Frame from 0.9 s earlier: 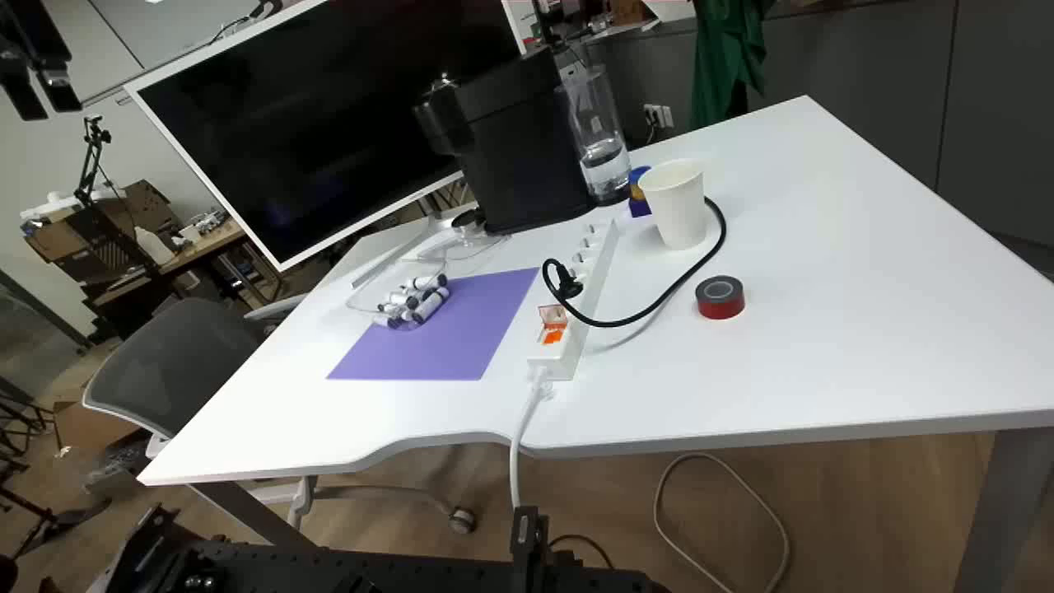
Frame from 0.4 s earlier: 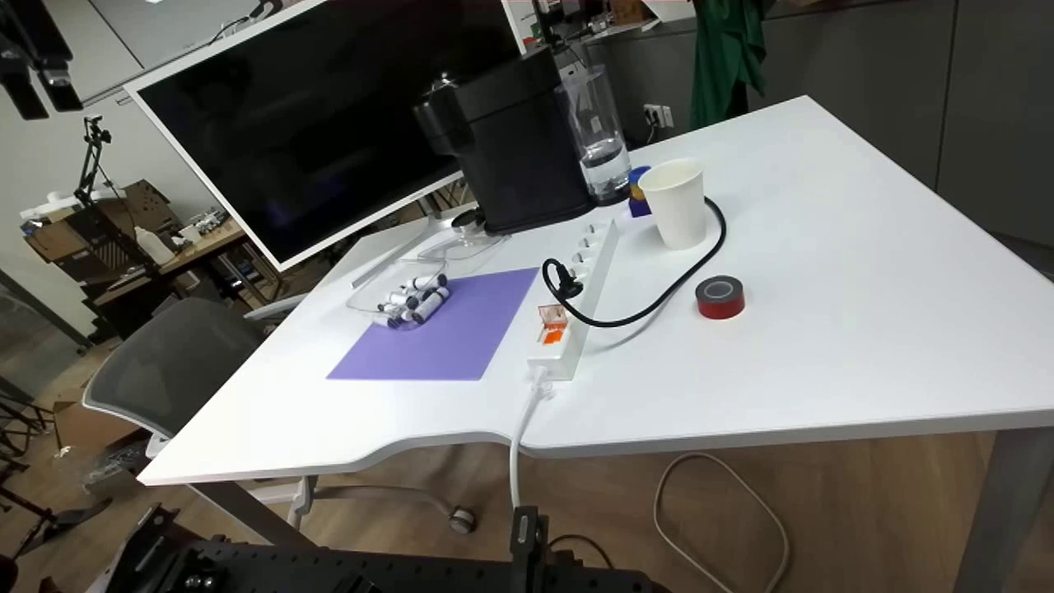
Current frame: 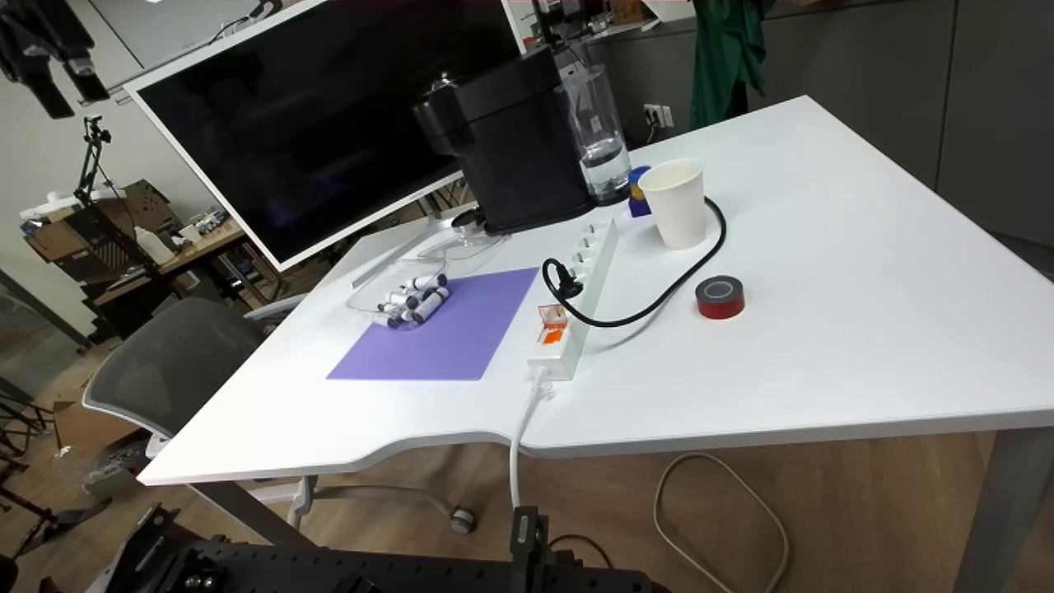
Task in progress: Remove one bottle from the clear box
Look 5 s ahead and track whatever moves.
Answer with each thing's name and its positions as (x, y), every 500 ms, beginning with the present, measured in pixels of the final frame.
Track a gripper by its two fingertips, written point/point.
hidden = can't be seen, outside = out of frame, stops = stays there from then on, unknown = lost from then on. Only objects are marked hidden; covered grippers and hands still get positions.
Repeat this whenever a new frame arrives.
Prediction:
gripper: (100, 99)/(66, 115) (223, 68)/(194, 107) (313, 126)/(276, 160) (341, 152)/(302, 189) (349, 165)/(306, 199) (381, 230)/(330, 256) (401, 272)/(350, 296) (395, 266)/(349, 293) (402, 260)/(359, 287) (412, 276)/(368, 300) (416, 285)/(375, 305)

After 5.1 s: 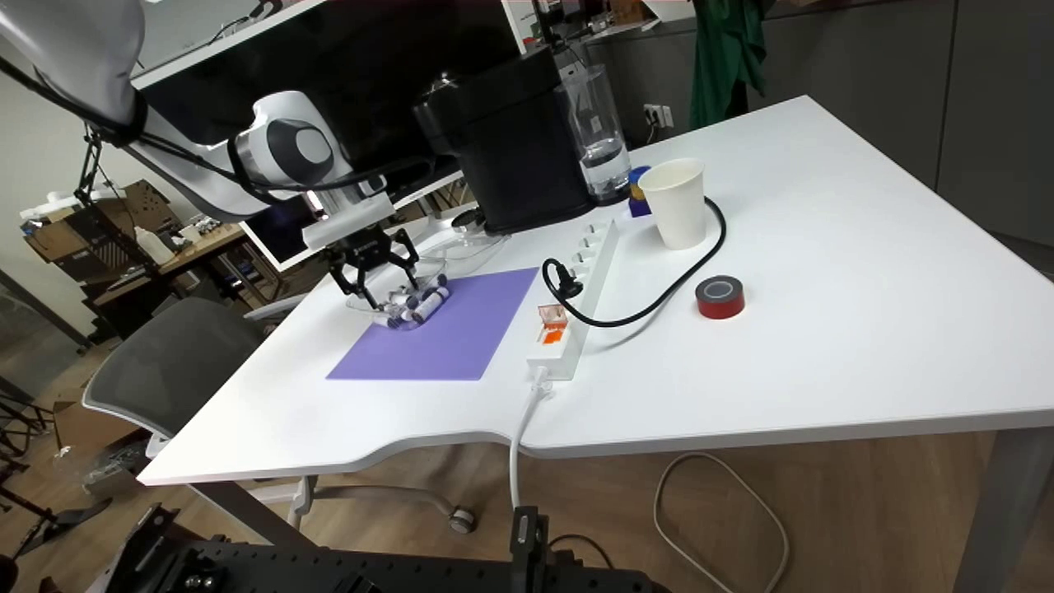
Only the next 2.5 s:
small white bottle with black cap: (400, 300) (400, 300) (392, 287) (395, 267) (425, 269) (453, 303)
gripper: (416, 287)/(378, 306) (409, 296)/(394, 304) (404, 287)/(391, 293) (398, 255)/(384, 262) (443, 262)/(429, 268) (473, 306)/(459, 311)

